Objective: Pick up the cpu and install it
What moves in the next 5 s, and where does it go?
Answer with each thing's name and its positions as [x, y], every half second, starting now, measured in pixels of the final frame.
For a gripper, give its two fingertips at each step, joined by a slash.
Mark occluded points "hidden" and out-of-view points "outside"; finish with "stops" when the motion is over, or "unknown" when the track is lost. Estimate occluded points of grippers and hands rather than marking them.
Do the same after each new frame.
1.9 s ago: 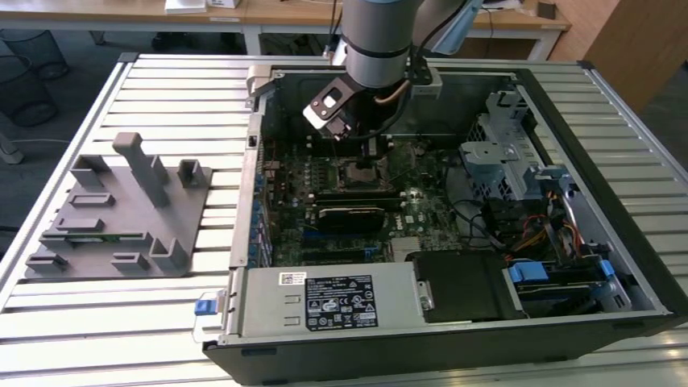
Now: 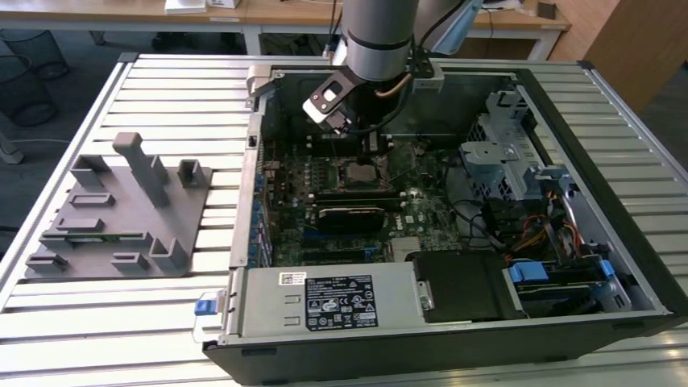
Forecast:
gripper: [363, 169]/[363, 168] [363, 167]/[363, 167] [363, 167]/[363, 166] [363, 165]/[363, 165] [363, 163]/[363, 163] [364, 161]/[364, 161] [364, 158]/[364, 158] [364, 156]/[364, 156] stops

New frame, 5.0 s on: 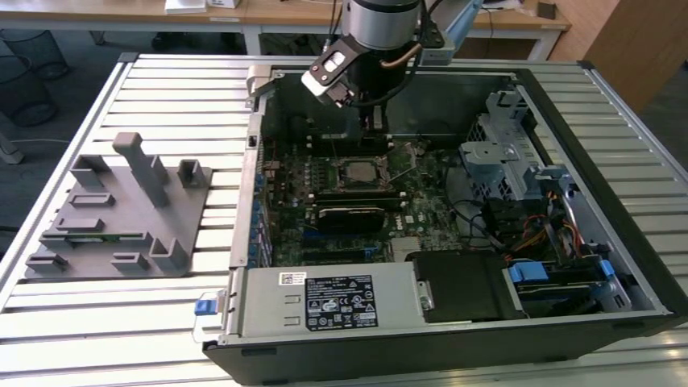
gripper: [366, 152]/[366, 152] [366, 150]/[366, 149] [370, 150]/[370, 149] [375, 149]/[374, 149] [378, 149]/[378, 149] [383, 149]/[383, 149] [387, 149]/[387, 149] [389, 149]/[389, 149] [397, 149]/[397, 149] [406, 149]/[406, 149] [411, 150]/[411, 149]

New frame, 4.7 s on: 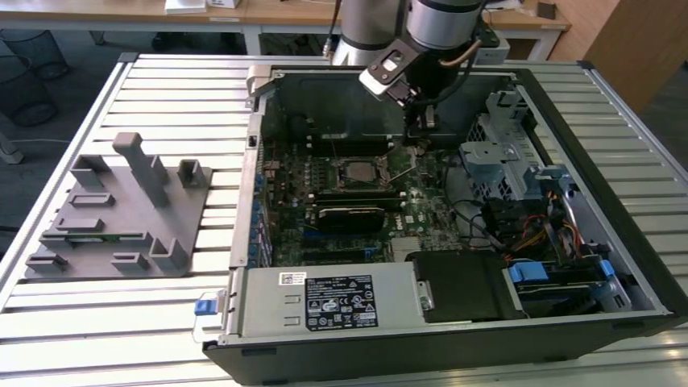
gripper: [408, 149]/[408, 149] [414, 150]/[414, 150] [417, 151]/[417, 151] [421, 152]/[421, 152] [422, 154]/[422, 154] [424, 156]/[424, 156] [425, 158]/[425, 157] [424, 160]/[423, 159] [417, 160]/[416, 160] stops

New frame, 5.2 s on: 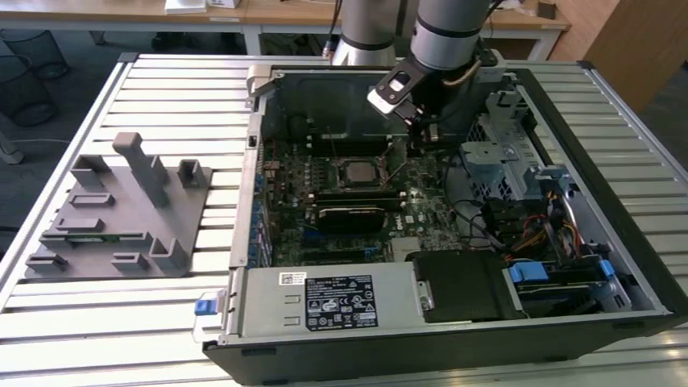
metal CPU socket retention frame: [394, 159] [394, 158] [392, 158] [390, 157] [386, 157] [382, 157] [378, 157] [374, 159] [371, 161] [367, 163] [365, 165]
gripper: [411, 160]/[411, 160] [410, 160]/[410, 160] [409, 160]/[409, 160] [404, 160]/[404, 160] [396, 160]/[396, 160] [389, 161]/[388, 160] [380, 161]/[380, 161] [373, 162]/[373, 162] [367, 164]/[367, 164] [358, 168]/[358, 167] [354, 169]/[354, 169]

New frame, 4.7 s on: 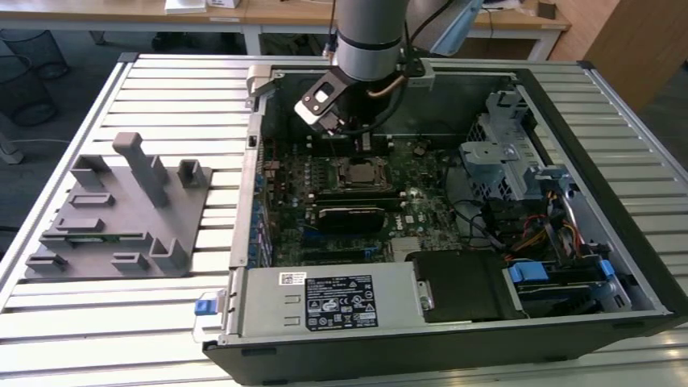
gripper: [356, 168]/[356, 168] [353, 170]/[353, 169] [350, 173]/[350, 172] [346, 175]/[346, 174] [345, 177]/[345, 176] stops

